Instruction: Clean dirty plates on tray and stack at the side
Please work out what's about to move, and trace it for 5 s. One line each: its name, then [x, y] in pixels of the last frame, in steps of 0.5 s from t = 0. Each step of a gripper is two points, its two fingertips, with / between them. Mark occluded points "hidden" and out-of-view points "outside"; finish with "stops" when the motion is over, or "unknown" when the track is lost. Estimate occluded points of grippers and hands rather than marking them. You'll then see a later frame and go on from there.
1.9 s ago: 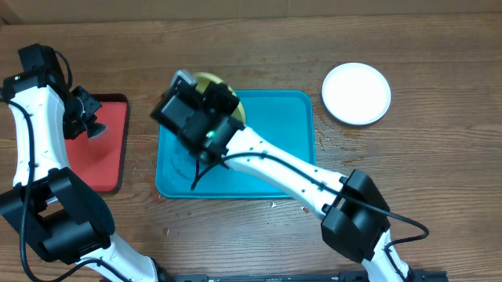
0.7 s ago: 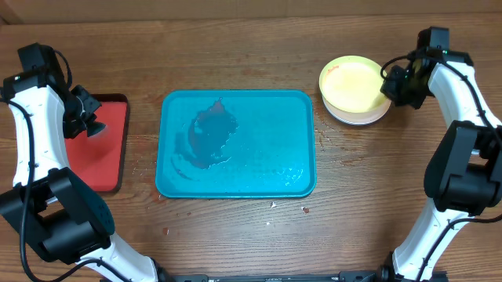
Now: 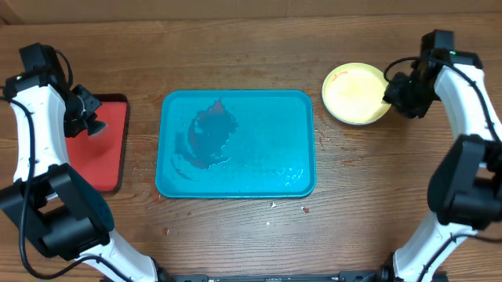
dark green sponge: [90, 125] [92, 142] [85, 148] stops
robot's left gripper: [91, 121]/[91, 121] [90, 138]/[90, 138] [82, 154]/[103, 132] [45, 125]/[78, 94] [70, 146]/[113, 125] [75, 162]/[119, 141] [82, 167]/[124, 146] stops
robot's right gripper: [389, 101]/[401, 108] [353, 91]/[372, 99] [310, 91]/[336, 95] [310, 96]/[337, 101] [315, 100]/[354, 102] [303, 124]/[344, 116] [304, 126]/[345, 117] [308, 131]/[350, 122] [334, 113]/[376, 110] [349, 151]/[390, 143] [354, 159]/[395, 151]

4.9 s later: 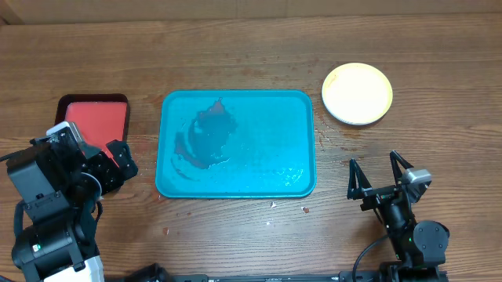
robot's left gripper: [84, 167]/[125, 145] [84, 167]/[125, 145] [84, 167]/[125, 145] [84, 167]/[125, 145] [121, 164]/[165, 158] [132, 167]/[178, 173] [135, 159]/[181, 165] [134, 165]/[177, 166] [128, 168]/[170, 163] stops
robot's right gripper: [352, 158]/[393, 150] [362, 158]/[404, 154] stops

